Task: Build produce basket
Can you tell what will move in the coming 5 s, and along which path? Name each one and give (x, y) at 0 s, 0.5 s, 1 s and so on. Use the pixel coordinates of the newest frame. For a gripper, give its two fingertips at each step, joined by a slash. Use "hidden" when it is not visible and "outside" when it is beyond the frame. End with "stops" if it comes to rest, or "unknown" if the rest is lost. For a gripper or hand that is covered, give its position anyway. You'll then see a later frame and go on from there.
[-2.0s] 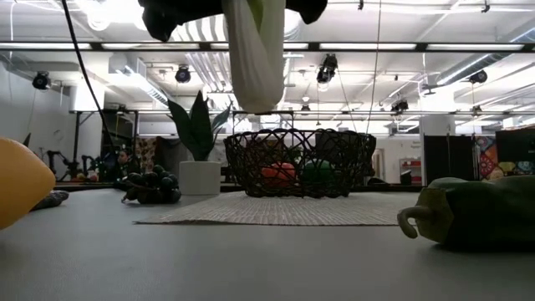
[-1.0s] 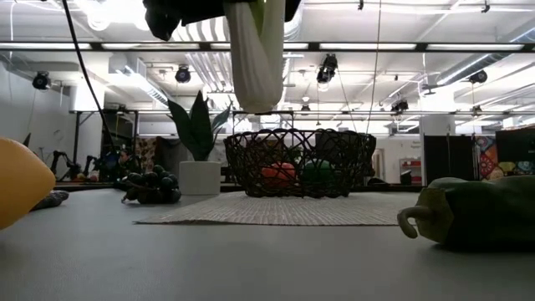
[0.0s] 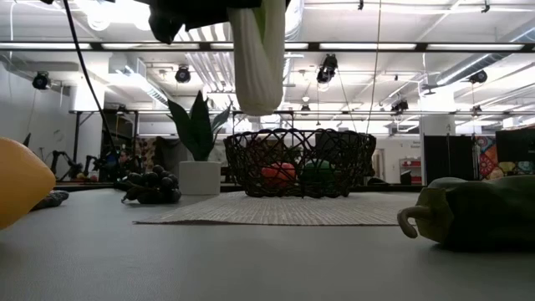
pale celery stalk: (257, 35) (279, 34) (306, 28) (312, 42) (301, 84) (297, 115) (300, 125) (301, 126) (299, 125) (301, 126) (302, 131)
robot's left gripper: (249, 9)/(253, 1) (243, 7)/outside outside outside outside outside outside outside outside stops
robot's right gripper: outside outside outside (286, 15)/(287, 16) (285, 82)/(287, 83) (282, 114)/(284, 115) (291, 121)/(292, 121) (285, 120)/(297, 123) (281, 105)/(300, 109) (284, 90)/(302, 92) (290, 81)/(308, 82)

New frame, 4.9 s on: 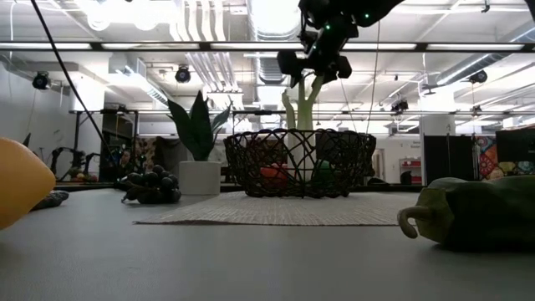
pale celery stalk: (302, 126) (304, 151) stops
dark purple eggplant: (25, 201) (25, 201) (25, 201) (25, 201) (25, 201) (25, 201) (25, 201) (26, 201) (28, 201) (33, 200) (60, 119)
robot's left gripper: outside outside outside outside (181, 33)/(182, 9) (97, 149)/(115, 126) (14, 173)/(46, 177) (4, 191)/(39, 196) (10, 200)/(37, 205) (22, 199)/(35, 201) (100, 126)/(106, 123)
robot's right gripper: (290, 85)/(308, 85) (288, 54)/(306, 55) (286, 44)/(300, 49) (285, 47)/(292, 54) (316, 53)/(309, 63) (326, 77)/(309, 82) (326, 80)/(308, 83) (322, 91)/(305, 93) (314, 89)/(300, 94) (313, 88)/(300, 94) (293, 65)/(284, 76)

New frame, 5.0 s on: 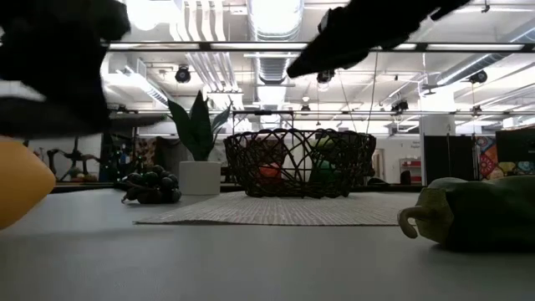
dark purple eggplant: (60, 119) (137, 28) (158, 13) (177, 23) (212, 40) (304, 81) (334, 125) (341, 155) (342, 162) stops
robot's left gripper: (100, 126)/(106, 123) (183, 5)/outside outside (205, 1)/outside outside outside outside outside outside outside (184, 34)/(188, 15)
robot's right gripper: (293, 65)/(284, 76) (231, 4)/(240, 37) outside outside outside (309, 47)/(310, 48) (338, 110)/(339, 110) (335, 134)/(342, 134) (336, 116)/(348, 117) (319, 52)/(325, 63) (338, 18)/(334, 34)

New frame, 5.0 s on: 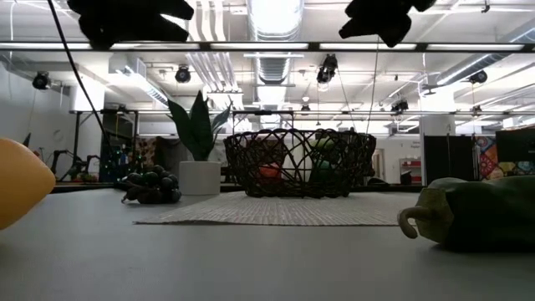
green apple: hidden hidden hidden hidden (40, 176) (34, 176) (46, 176) (57, 177) (66, 176) stops
robot's left gripper: (184, 34)/(188, 15) (80, 140)/(96, 140) (19, 140)/(21, 142) (21, 158)/(21, 158) (64, 137)/(64, 137) (33, 130)/(38, 145) (15, 144)/(16, 168) (23, 159)/(25, 181) (39, 156)/(42, 168) (41, 146)/(53, 162) (59, 149)/(78, 167)
robot's right gripper: (338, 18)/(334, 34) (331, 33)/(325, 46) (323, 58)/(318, 66) (323, 63)/(318, 70) (323, 64)/(319, 71) (326, 70)/(322, 76) (330, 80)/(327, 85) (327, 76)/(324, 82) (325, 73)/(322, 79) stops

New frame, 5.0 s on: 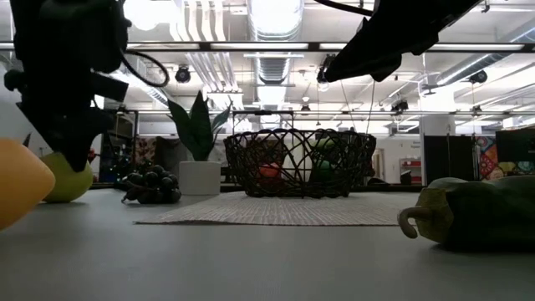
green apple: (64, 176) (102, 144) (140, 111) (200, 19) (211, 4) (211, 6) (224, 22) (284, 67) (329, 135) (329, 163) (329, 169)
robot's left gripper: (59, 149)/(78, 167) (59, 160)/(74, 175) (132, 96)/(143, 99) outside outside outside outside outside outside stops
robot's right gripper: (324, 72)/(322, 77) (324, 71)/(321, 76) (299, 34)/(297, 54) outside/(238, 16) outside outside outside/(232, 9) (278, 36)/(289, 49) (319, 127)/(333, 128) (318, 153)/(332, 152) (314, 149)/(337, 148)

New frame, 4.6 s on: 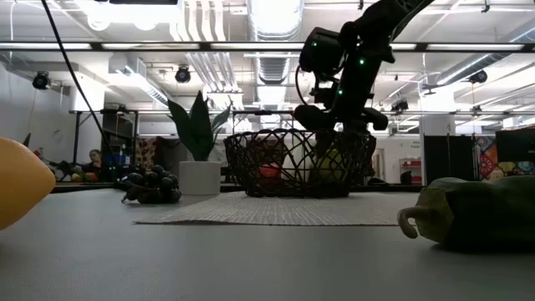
yellow lemon: (2, 183) (2, 183) (2, 183) (2, 183) (37, 163) (81, 138) (107, 123) hidden hidden (229, 0) (229, 0)
robot's left gripper: outside outside (174, 33)/(175, 10) (138, 71)/outside outside (15, 190)/outside (165, 76)/(155, 71) outside outside outside (235, 6)/outside
robot's right gripper: (317, 155)/(332, 154) (314, 142)/(338, 141) (311, 76)/(325, 83) (333, 25)/(334, 38) (339, 43)/(340, 54) (327, 50)/(330, 63) outside/(298, 26) outside outside outside outside

